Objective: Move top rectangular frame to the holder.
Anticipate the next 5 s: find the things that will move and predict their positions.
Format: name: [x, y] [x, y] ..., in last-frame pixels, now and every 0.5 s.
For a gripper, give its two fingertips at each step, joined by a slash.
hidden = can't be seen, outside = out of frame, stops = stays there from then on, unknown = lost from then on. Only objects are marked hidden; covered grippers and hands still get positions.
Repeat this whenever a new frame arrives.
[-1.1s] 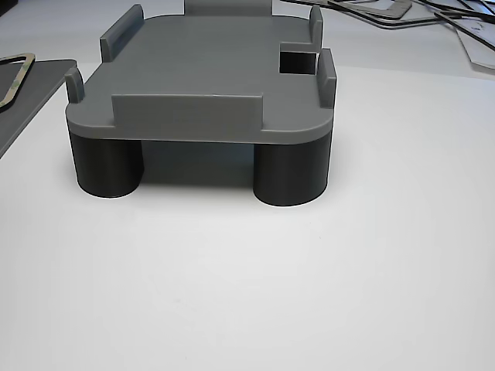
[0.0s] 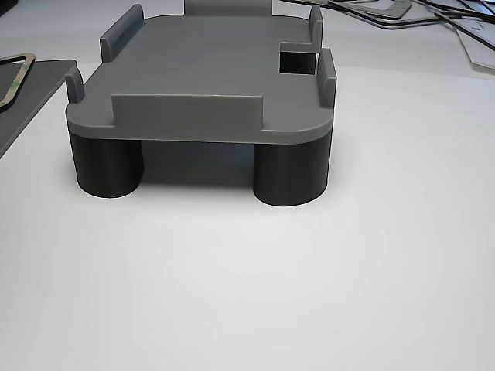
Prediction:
rectangular frame with adhesive backing: [2, 80] [2, 80] [2, 80] [2, 80] [1, 80] [1, 79] [0, 79] [19, 14] [68, 8] [116, 2] [150, 11]

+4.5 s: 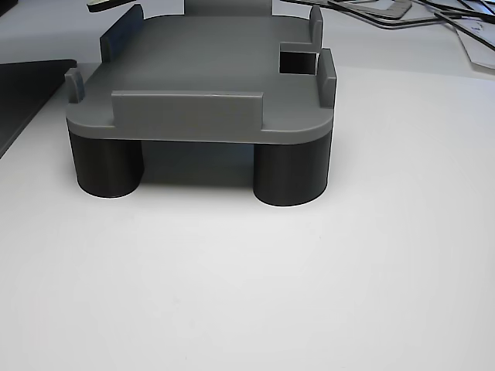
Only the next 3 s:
rectangular frame with adhesive backing: [116, 2] [150, 11] [185, 21] [212, 32] [211, 46] [210, 58] [210, 58]
black robot gripper: outside outside outside [91, 58]/[112, 55] [72, 55]/[120, 50] [56, 52]/[126, 46] outside

